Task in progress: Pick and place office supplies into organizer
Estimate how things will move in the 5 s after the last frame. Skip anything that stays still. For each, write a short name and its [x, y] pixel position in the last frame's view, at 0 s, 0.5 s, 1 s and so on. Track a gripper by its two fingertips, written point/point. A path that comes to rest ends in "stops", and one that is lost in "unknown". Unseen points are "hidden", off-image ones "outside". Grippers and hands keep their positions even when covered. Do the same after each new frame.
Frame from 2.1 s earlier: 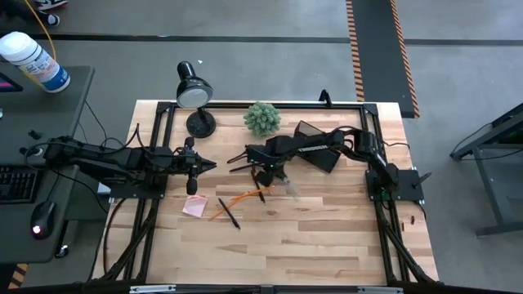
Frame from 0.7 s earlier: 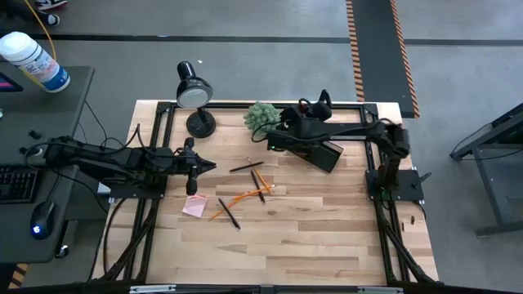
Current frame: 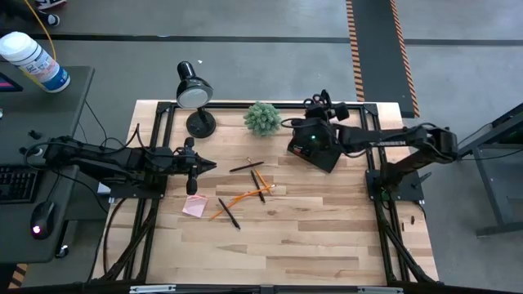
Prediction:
red-handled scissors: hidden [309, 109] [306, 115] [303, 116] [301, 116] stops
robot's right gripper: [312, 103]/[315, 101] [308, 98]/[311, 96] [305, 106]/[308, 104] [303, 107]/[306, 105] [298, 108]/[300, 106] [293, 110]/[295, 108] [290, 113]/[298, 105] [294, 115]/[301, 108] [286, 143]/[289, 136] [280, 168]/[281, 160] [267, 178]/[266, 171]

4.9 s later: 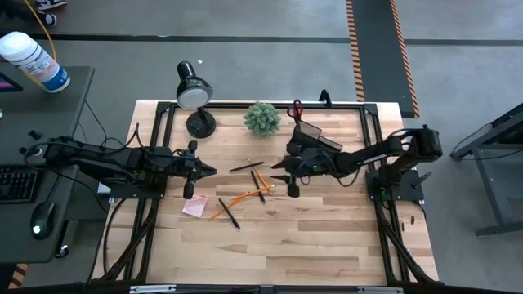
orange pencil: [253, 193] [253, 193] [253, 193] [253, 193] [253, 193] [253, 193] [253, 192] [256, 186] [268, 167] [281, 140] [286, 106]
robot's right gripper: [269, 176]/[269, 169] [264, 185]/[262, 178] [264, 192]/[262, 185] [272, 189]/[270, 182] [273, 189]/[271, 183] [273, 188]/[272, 185] [272, 188]/[271, 184] [277, 183]/[277, 183] [291, 164]/[291, 163] [310, 140]/[310, 139] [312, 109]/[312, 108]

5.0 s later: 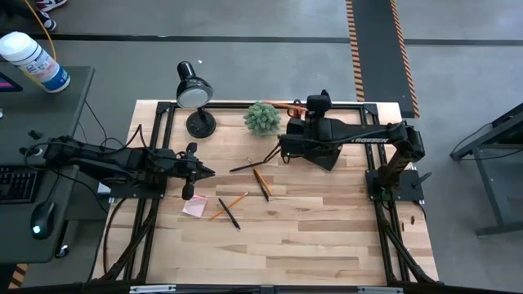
orange pencil: [286, 106] [284, 92] [301, 96] [318, 99] [324, 102] [313, 108] [299, 123] [286, 138] [281, 144] [277, 150] [279, 150]
robot's left gripper: [215, 173]/[215, 175] [215, 173]/[215, 175] [215, 173]/[215, 175] [217, 172]/[216, 173] [217, 172]/[216, 173] [216, 171]/[216, 173] [222, 160]/[223, 162] [233, 151]/[233, 154] [262, 142]/[263, 152] [271, 140]/[273, 150] [272, 145]/[273, 159]
robot's right gripper: [312, 109]/[312, 108] [311, 103]/[311, 103] [344, 110]/[344, 109] [335, 122]/[335, 122] [337, 110]/[337, 110] [339, 112]/[339, 111] [310, 134]/[310, 134] [292, 145]/[292, 144] [282, 150]/[282, 150] stops

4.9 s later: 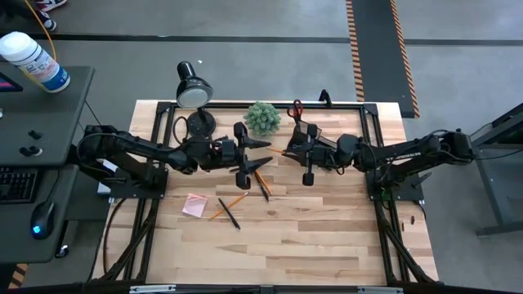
orange pencil: [279, 150] [279, 151] [279, 151] [278, 152] [279, 147] [278, 133] [297, 122] [310, 119] [305, 126] [301, 131] [299, 131]
robot's left gripper: [272, 144]/[273, 157] [271, 143]/[271, 157] [278, 144]/[278, 155] [278, 149]/[278, 151] [279, 145]/[279, 145] [279, 129]/[279, 130] [301, 116]/[301, 116] [316, 112]/[316, 112] [316, 115]/[316, 115] [315, 113]/[317, 118] [318, 111]/[319, 116]
robot's right gripper: [281, 153]/[281, 152] [281, 153]/[281, 153] [281, 153]/[281, 153] [281, 154]/[281, 154] [282, 154]/[284, 145] [299, 167]/[302, 159] [297, 183]/[299, 176] [298, 190]/[299, 182] stops

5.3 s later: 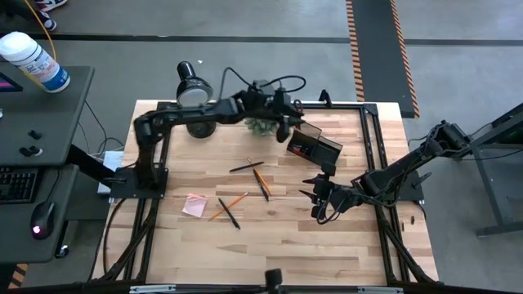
black pen: [247, 167] [247, 167] [247, 167] [247, 167] [247, 167] [247, 167] [247, 167] [247, 167] [251, 172] [276, 151] [295, 126]
robot's left gripper: [304, 116]/[304, 122] [270, 154]/[270, 155] [254, 164]/[254, 165] [244, 162]/[244, 163] [247, 162]/[248, 169] [249, 163]/[250, 169] [248, 164]/[249, 171] [249, 167]/[249, 168] [253, 172]/[253, 172] [285, 151]/[285, 151] [298, 125]/[298, 125]

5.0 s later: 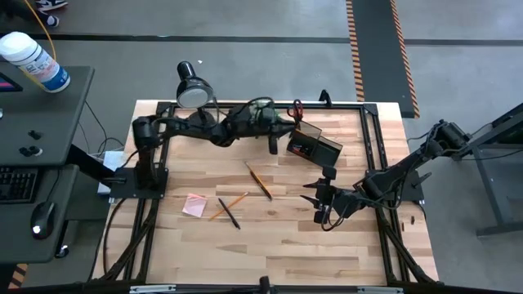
red-handled scissors: [297, 118] [297, 118] hidden hidden hidden [288, 131] stops
black pen: [295, 126] [309, 117] [315, 116] [317, 119] [318, 123] [318, 123] [317, 123] [312, 130] [309, 136] stops
robot's left gripper: [298, 125]/[298, 125] [315, 116]/[315, 116] [316, 110]/[316, 110] [321, 121]/[321, 122] [320, 122]/[320, 123] [320, 123]/[320, 123] [319, 121]/[320, 122] [318, 120]/[320, 124] [317, 136]/[318, 140] [262, 163]/[262, 165] [236, 192]/[236, 193]

